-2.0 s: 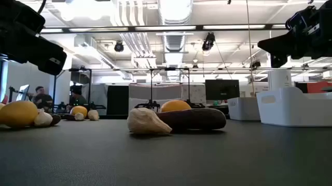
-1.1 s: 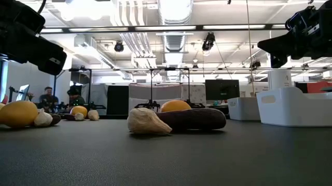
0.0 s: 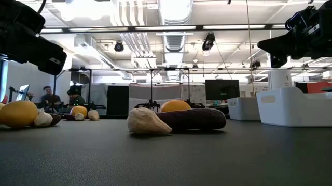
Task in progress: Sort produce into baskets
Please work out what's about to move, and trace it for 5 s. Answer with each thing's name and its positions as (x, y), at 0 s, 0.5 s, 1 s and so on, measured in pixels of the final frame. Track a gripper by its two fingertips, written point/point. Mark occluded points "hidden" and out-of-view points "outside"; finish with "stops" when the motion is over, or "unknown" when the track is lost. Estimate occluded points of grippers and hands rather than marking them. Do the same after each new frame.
left gripper: (56, 61)/(52, 60) (56, 61)/(52, 60) (56, 61)/(52, 60) (63, 64)/(60, 62) (76, 69)/(73, 67) (88, 74)/(86, 71) (100, 81)/(100, 75) (110, 79)/(109, 69) (127, 77)/(124, 66) (138, 87)/(134, 78) (141, 102)/(137, 95)

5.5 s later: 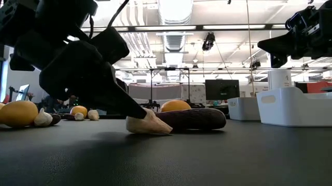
large garlic bulb: (147, 122) (185, 116) (224, 109) (262, 103) (278, 125) stops
left gripper: (145, 116)/(140, 113) (189, 115)/(179, 112) (233, 114)/(219, 111) (276, 113)/(258, 111) (290, 125)/(269, 120) (265, 52)/(244, 66) outside outside outside outside outside
right gripper: (258, 44)/(259, 43) (258, 44)/(259, 43) (258, 44)/(259, 43) (258, 44)/(259, 43) (258, 42)/(259, 41) (258, 32)/(260, 30) outside outside (331, 108)/(292, 104) (289, 139)/(259, 129) (278, 131)/(261, 126)

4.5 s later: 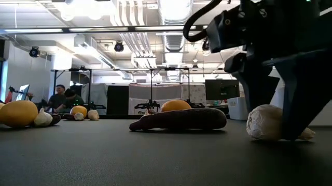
large garlic bulb: (278, 124) (278, 123) (284, 58) hidden hidden hidden hidden hidden hidden hidden hidden
white plastic basket: (297, 108) (297, 108) (297, 108) (297, 108) (295, 108) (293, 107) (291, 107) stops
right gripper: (289, 139)/(259, 129) (278, 131)/(261, 126) (279, 62)/(275, 59) (287, 91)/(284, 89) (280, 103)/(275, 101) (261, 104)/(256, 101) (218, 96)/(212, 93) (175, 88)/(167, 85) (152, 109)/(144, 107) (148, 121)/(141, 118) (154, 99)/(150, 97)

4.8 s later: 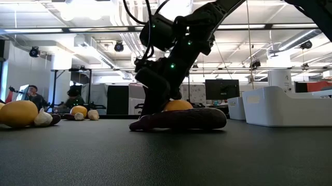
small garlic bulb: hidden (171, 65) (269, 58) hidden hidden hidden hidden hidden hidden hidden hidden
yellow lemon: (178, 111) (178, 111) (178, 111) (178, 111) (178, 111) (178, 111) (178, 111) (176, 105) (190, 82) (227, 63) (251, 81)
left gripper: outside outside (144, 21)/(133, 24) (146, 35)/(135, 36) (139, 36)/(130, 36) outside outside outside outside outside outside
right gripper: (144, 120)/(140, 118) (169, 66)/(166, 65) (269, 62)/(265, 60) (281, 99)/(276, 97) (247, 76)/(240, 73) (196, 79)/(199, 74) (179, 111)/(166, 106) (179, 109)/(170, 104) (192, 89)/(186, 84) (224, 71)/(228, 66) (245, 95)/(259, 90)

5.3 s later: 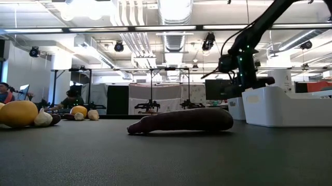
long purple eggplant: (184, 120) (184, 120) (184, 120) (184, 120) (186, 119) (189, 117) (214, 81) hidden hidden hidden hidden
right gripper: (245, 105)/(259, 103) (238, 102)/(261, 98) (225, 96)/(240, 92) (211, 90)/(218, 86) (206, 102)/(207, 96) (204, 119)/(199, 113) (224, 91)/(216, 85) outside outside outside outside

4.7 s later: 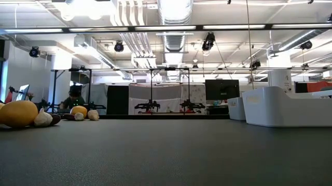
white plastic basket: hidden (316, 102) (321, 102) (325, 102) stops
left gripper: outside outside outside outside outside outside outside outside (85, 79)/(78, 73) (78, 86)/(70, 81) (48, 97)/(36, 93)

